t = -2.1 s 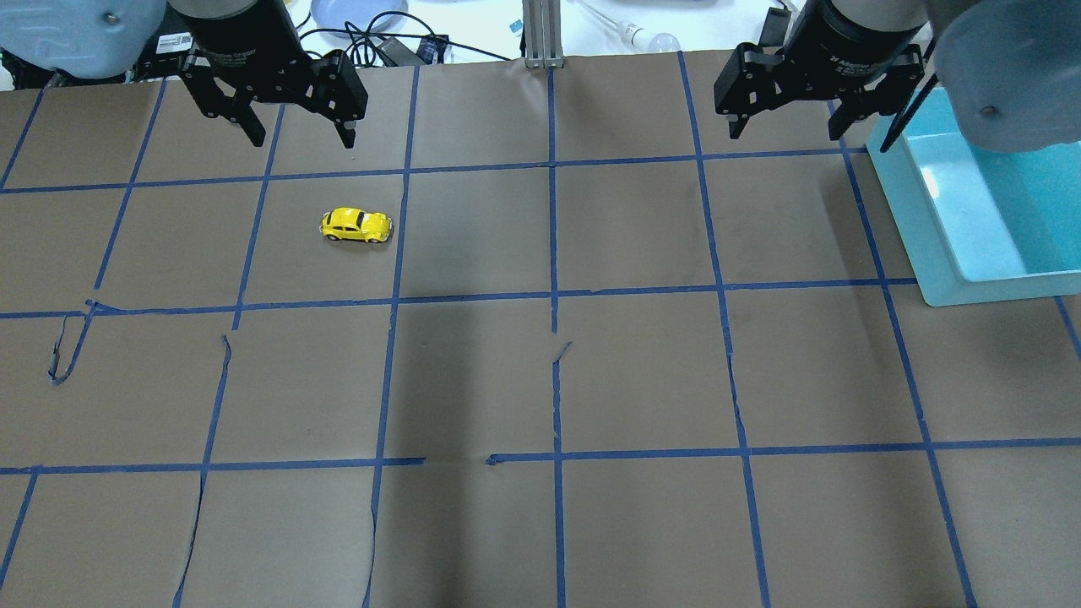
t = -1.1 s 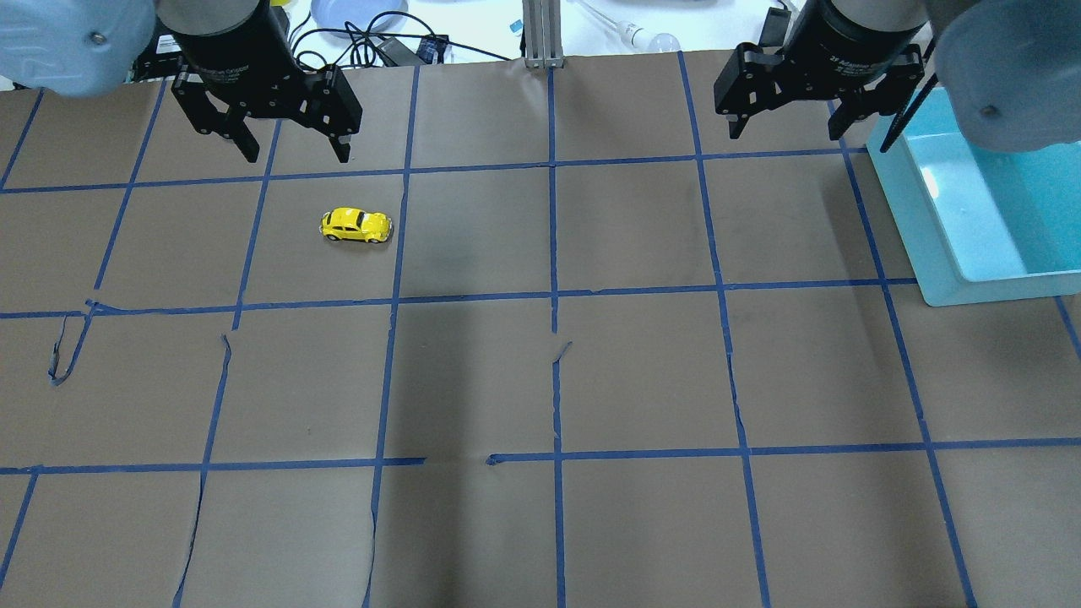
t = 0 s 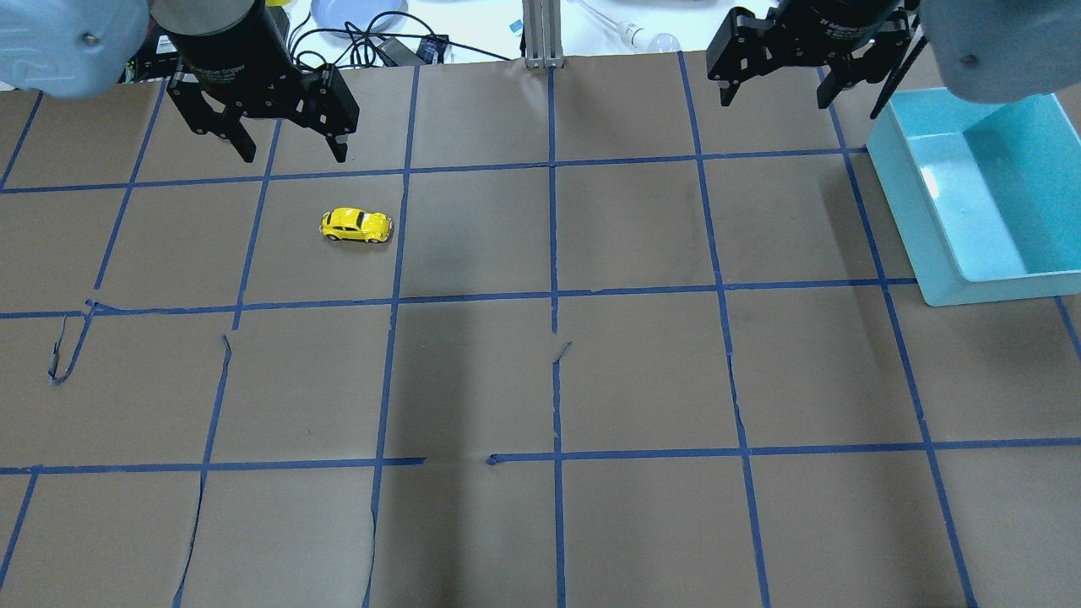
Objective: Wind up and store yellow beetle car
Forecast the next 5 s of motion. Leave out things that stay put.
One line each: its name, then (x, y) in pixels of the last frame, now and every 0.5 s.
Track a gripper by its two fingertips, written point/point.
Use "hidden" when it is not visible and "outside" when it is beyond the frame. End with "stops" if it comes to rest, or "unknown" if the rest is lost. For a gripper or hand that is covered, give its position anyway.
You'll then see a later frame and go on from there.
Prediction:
yellow beetle toy car: (356, 225) (356, 225) (356, 225) (356, 225) (356, 225) (356, 225) (356, 225) (356, 225) (356, 225) (360, 220) (377, 206)
robot's left gripper: (256, 157)/(340, 156) (257, 157)/(340, 155) (258, 157)/(341, 155) (260, 151)/(342, 149) (254, 150)/(329, 132) (280, 191)/(331, 147) (314, 214)/(340, 165) (336, 231)/(354, 183) (343, 241)/(358, 196) (350, 233)/(356, 211) (372, 215)/(375, 192)
robot's right gripper: (728, 98)/(817, 101) (730, 119)/(818, 118) (730, 125)/(818, 122) (730, 132)/(817, 127) (739, 143)/(824, 130) (741, 160)/(828, 147) stops

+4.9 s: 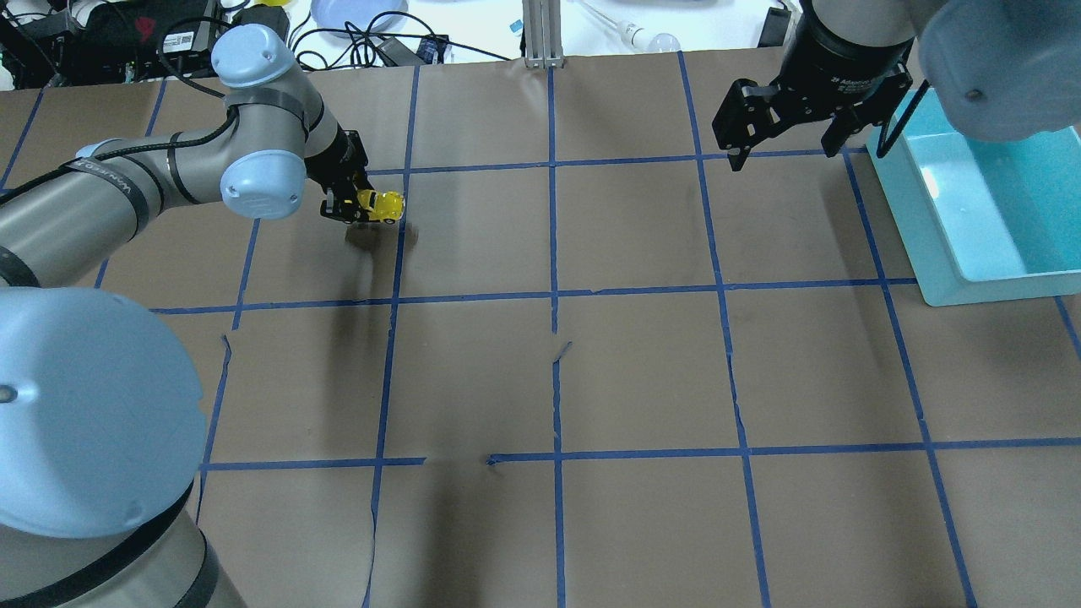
yellow beetle toy car: (370, 206) (411, 206) (411, 213) (386, 213) (340, 216) (300, 221) (407, 220) (524, 218) (641, 216) (845, 217) (831, 226)
robot's left gripper: (363, 218)/(368, 195) (411, 220)/(413, 197) (408, 225)/(410, 203) (385, 226)/(387, 203) (336, 228)/(339, 205) (293, 232)/(297, 210) (263, 234)/(267, 210) (253, 219)/(263, 170) (222, 180)/(256, 130) (112, 110)/(182, 66) (91, 100)/(176, 62)

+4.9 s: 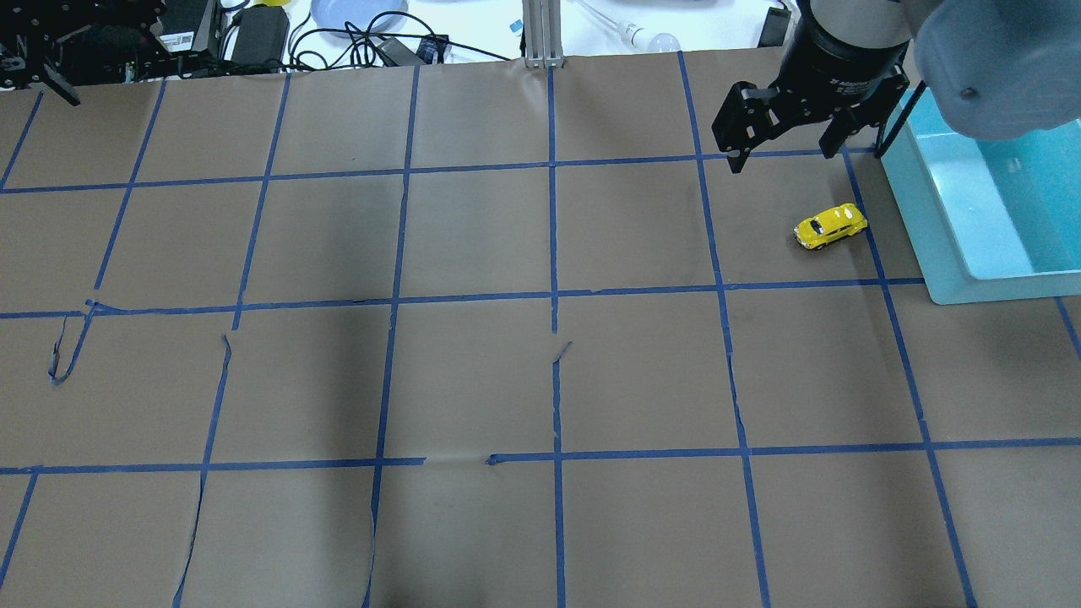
yellow beetle toy car: (831, 226) (831, 226) (831, 226) (831, 226) (831, 226) (831, 226) (870, 203) (931, 167) (982, 163) (996, 191) (991, 205)
robot's left gripper: (83, 99)/(166, 57) (174, 102)/(262, 84) (224, 153)/(308, 142) (238, 158)/(322, 154) (227, 158)/(312, 155) (219, 164)/(305, 163) (220, 166)/(305, 166) (217, 160)/(303, 159) stops
robot's right gripper: (737, 165)/(821, 151) (778, 172)/(842, 138) (846, 181)/(864, 131) (872, 192)/(859, 139) (855, 236)/(831, 189) (847, 244)/(824, 201) (851, 216)/(840, 192) (919, 156)/(909, 129) (1000, 177)/(993, 151) (1009, 207)/(999, 183) (1014, 205)/(999, 167)

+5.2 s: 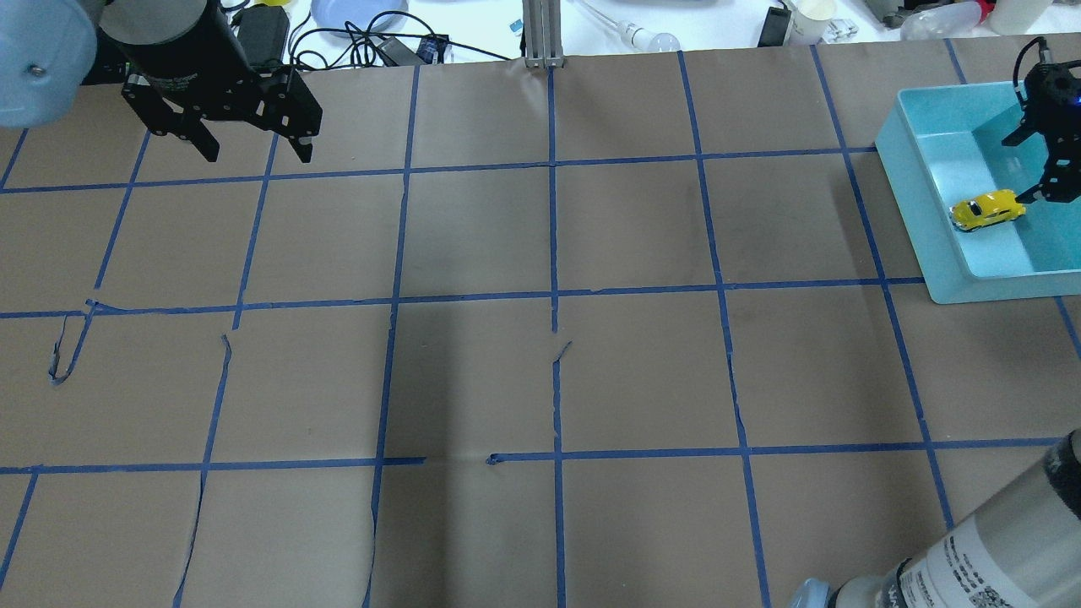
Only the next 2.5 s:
robot's right gripper: (1022, 196)/(1010, 143) (912, 141)/(927, 89) (776, 136)/(827, 97) (706, 138)/(785, 114) (724, 147)/(807, 126) (741, 151)/(825, 133)

